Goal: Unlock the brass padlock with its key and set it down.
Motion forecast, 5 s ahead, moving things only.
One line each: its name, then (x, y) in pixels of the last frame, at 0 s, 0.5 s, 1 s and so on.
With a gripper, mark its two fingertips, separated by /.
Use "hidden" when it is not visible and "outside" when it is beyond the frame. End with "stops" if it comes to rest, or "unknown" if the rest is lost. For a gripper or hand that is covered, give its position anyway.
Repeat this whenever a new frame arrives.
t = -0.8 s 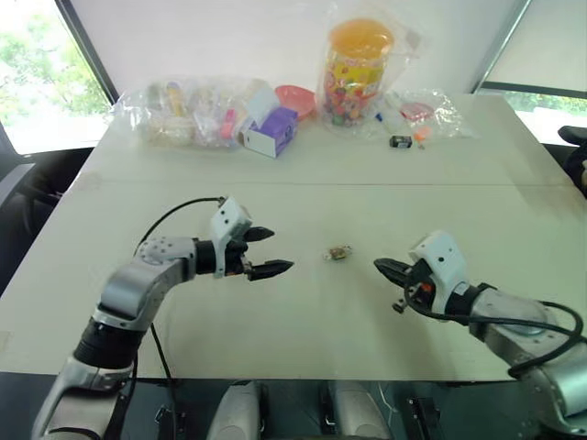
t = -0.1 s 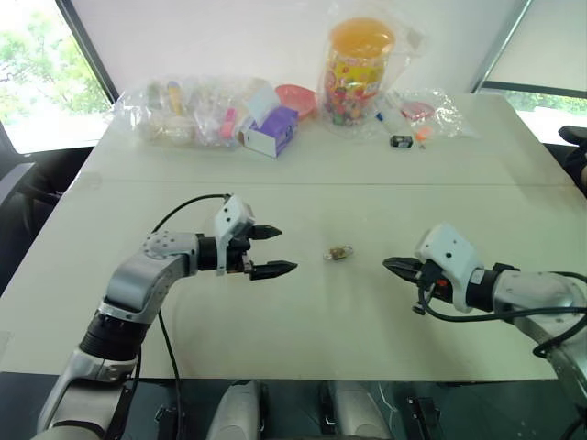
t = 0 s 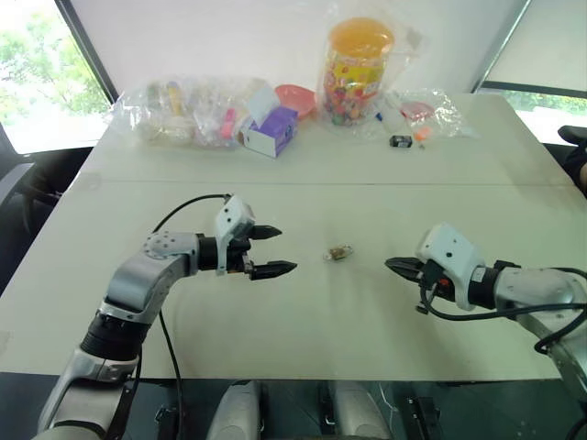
brass padlock with key: (338, 253) (338, 253) (337, 252) (336, 252) (336, 252) (328, 249) (324, 244) (319, 238) (318, 236) (321, 239) (323, 239)
left gripper: (282, 232)/(297, 265) (283, 229)/(298, 262) (281, 228)/(297, 261) (279, 226)/(296, 259) (280, 225)/(297, 259) (284, 225)/(302, 258) (294, 227)/(308, 253) (303, 229)/(314, 249) (308, 234)/(313, 242) stops
right gripper: (385, 261)/(385, 264) (382, 242)/(374, 261) (356, 235)/(349, 263) (340, 232)/(336, 264) (335, 238)/(333, 265) (324, 245)/(323, 253) (320, 237)/(319, 248) (316, 229)/(316, 243) (315, 227)/(315, 242) (318, 230)/(317, 244) (319, 231)/(319, 245)

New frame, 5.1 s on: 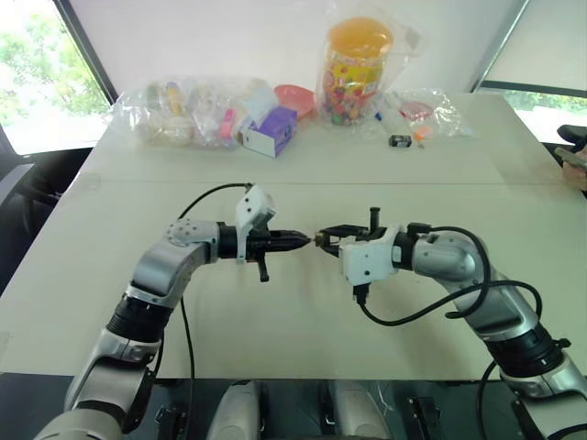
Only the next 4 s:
left gripper: (309, 238)/(311, 240) (310, 235)/(313, 240) (306, 233)/(313, 246) (314, 236)/(319, 245) (322, 238)/(325, 244) (318, 240)/(320, 245) (318, 238)/(321, 244) (318, 237)/(321, 241) (327, 237)/(336, 245)
right gripper: (319, 231)/(319, 246) (320, 232)/(319, 246) (317, 234)/(316, 249) (317, 233)/(317, 249) (317, 233)/(318, 249) (323, 229)/(322, 240) (321, 231)/(322, 237) (347, 254)/(346, 258) (365, 266)/(364, 270)

